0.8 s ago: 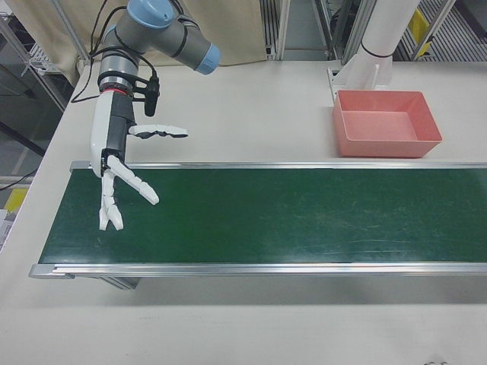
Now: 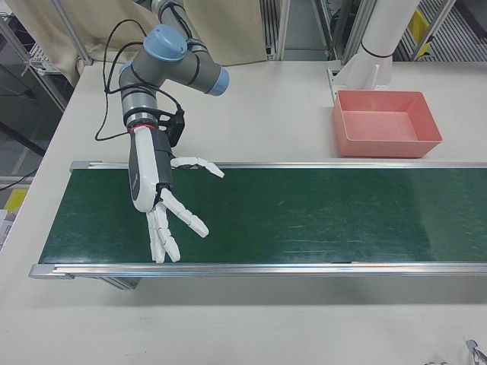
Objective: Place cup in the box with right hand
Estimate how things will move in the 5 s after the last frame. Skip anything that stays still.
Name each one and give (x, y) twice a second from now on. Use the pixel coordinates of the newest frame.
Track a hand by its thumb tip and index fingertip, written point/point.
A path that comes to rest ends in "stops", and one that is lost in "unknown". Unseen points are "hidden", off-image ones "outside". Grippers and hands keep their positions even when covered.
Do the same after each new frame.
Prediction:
blue plastic cup: hidden hidden hidden hidden hidden hidden hidden (422, 205) (382, 205) (335, 205) (288, 205)
white five-fingered robot hand: (223, 176)/(206, 234) (225, 178)/(210, 240) (227, 179)/(214, 243) (230, 178)/(217, 243) (232, 178)/(220, 243) (234, 178)/(222, 243) (234, 178)/(222, 243) (234, 179)/(222, 243) (236, 179)/(225, 242) (238, 177)/(228, 241) (241, 179)/(232, 241)

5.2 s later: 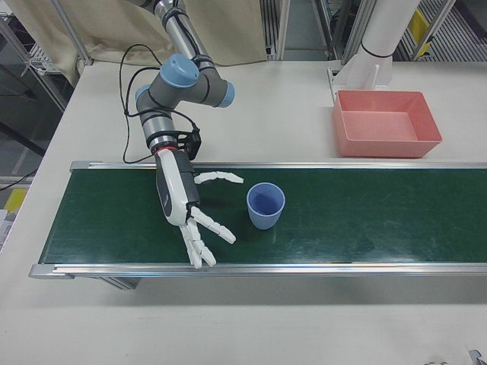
blue plastic cup: (266, 205) (259, 182) (253, 159) (258, 134) (332, 100) (389, 74) hidden hidden (356, 113) stops
white five-fingered robot hand: (243, 181)/(234, 241) (252, 159)/(248, 216) (262, 138)/(263, 191) (279, 114)/(286, 163) (344, 79)/(360, 117) (392, 54)/(416, 84) (389, 62)/(413, 94) (385, 70)/(411, 104) (273, 141)/(271, 187) (220, 167)/(198, 226) (212, 166)/(183, 232)

